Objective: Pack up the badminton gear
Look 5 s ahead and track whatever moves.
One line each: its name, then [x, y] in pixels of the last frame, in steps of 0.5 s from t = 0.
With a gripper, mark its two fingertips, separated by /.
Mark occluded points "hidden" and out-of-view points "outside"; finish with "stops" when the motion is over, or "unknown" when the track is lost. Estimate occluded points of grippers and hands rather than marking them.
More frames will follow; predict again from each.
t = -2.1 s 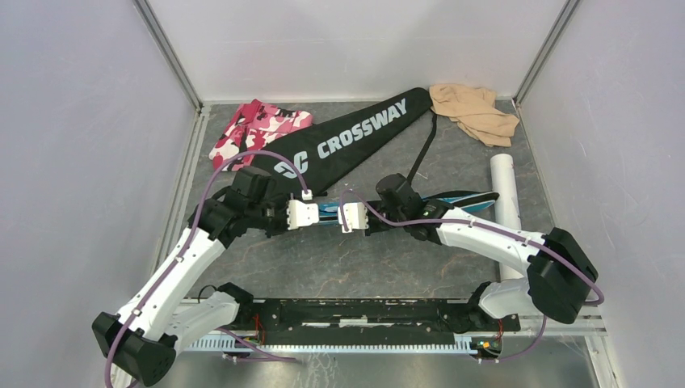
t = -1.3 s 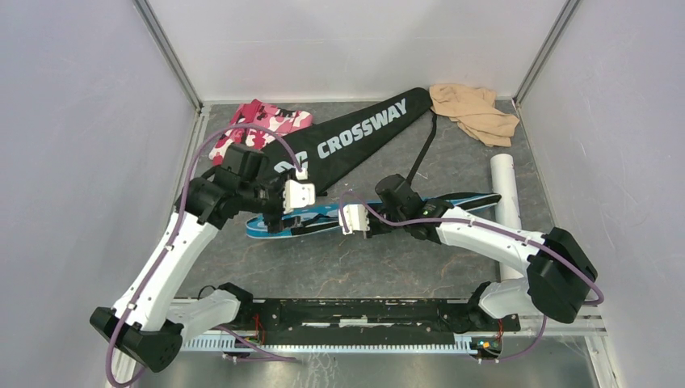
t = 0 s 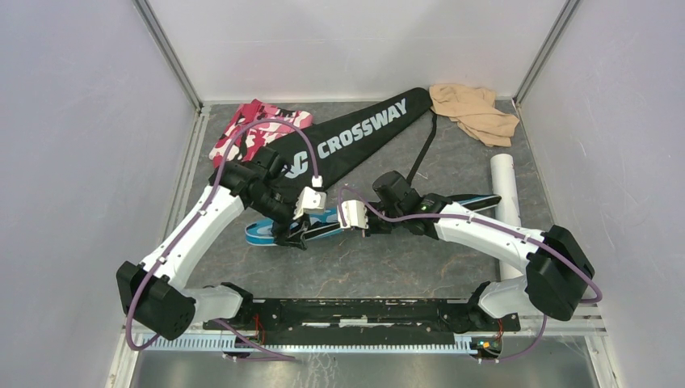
robot's left gripper: [310, 228]/[307, 248] [300, 234]/[298, 248] [310, 219]/[305, 245] [318, 223]/[315, 246] [321, 234]/[317, 253] [308, 239]/[305, 252] [300, 237]/[298, 249] [296, 234]/[294, 245] [294, 231]/[292, 246] [292, 226]/[290, 244] [289, 222]/[289, 229]

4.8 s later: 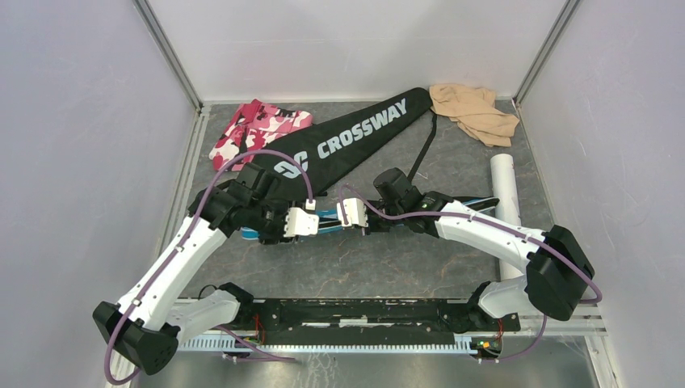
robot's left gripper: [291, 224]/[290, 240] [288, 221]/[288, 223] [287, 208]/[287, 209] [292, 203]/[293, 208] [302, 202]/[307, 220] [290, 212]/[291, 223] [288, 221]/[288, 221] [291, 211]/[291, 211] [300, 208]/[300, 208] stops
robot's right gripper: [359, 223]/[359, 223] [357, 218]/[357, 217] [346, 218]/[345, 207] [335, 207]/[335, 207] [338, 211]/[338, 211] [338, 215]/[338, 215] [336, 216]/[336, 216] [323, 215]/[320, 200] [316, 211]/[314, 200] [308, 207]/[306, 198] [307, 206]/[306, 200]

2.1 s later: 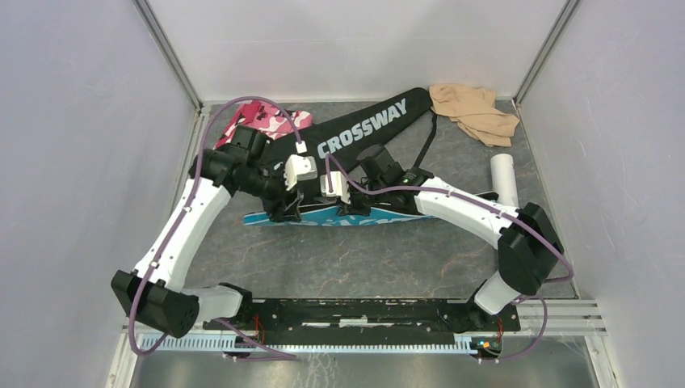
robot's left gripper: [298, 202]/[302, 219] [289, 216]/[290, 226] [286, 220]/[286, 220] [293, 209]/[293, 209] [302, 209]/[302, 209] [303, 209]/[303, 209] [303, 210]/[303, 210] [303, 212]/[303, 212] [303, 210]/[303, 210] [304, 207]/[304, 207] [307, 205]/[307, 205]
robot's right gripper: [338, 212]/[338, 212] [338, 215]/[338, 215] [334, 217]/[334, 215] [320, 212]/[317, 198] [315, 211]/[313, 199] [307, 206]/[306, 199] [307, 207]/[306, 200] [307, 208]/[305, 203] [307, 207]/[306, 205] [308, 202]/[307, 201] [315, 199]/[315, 197]

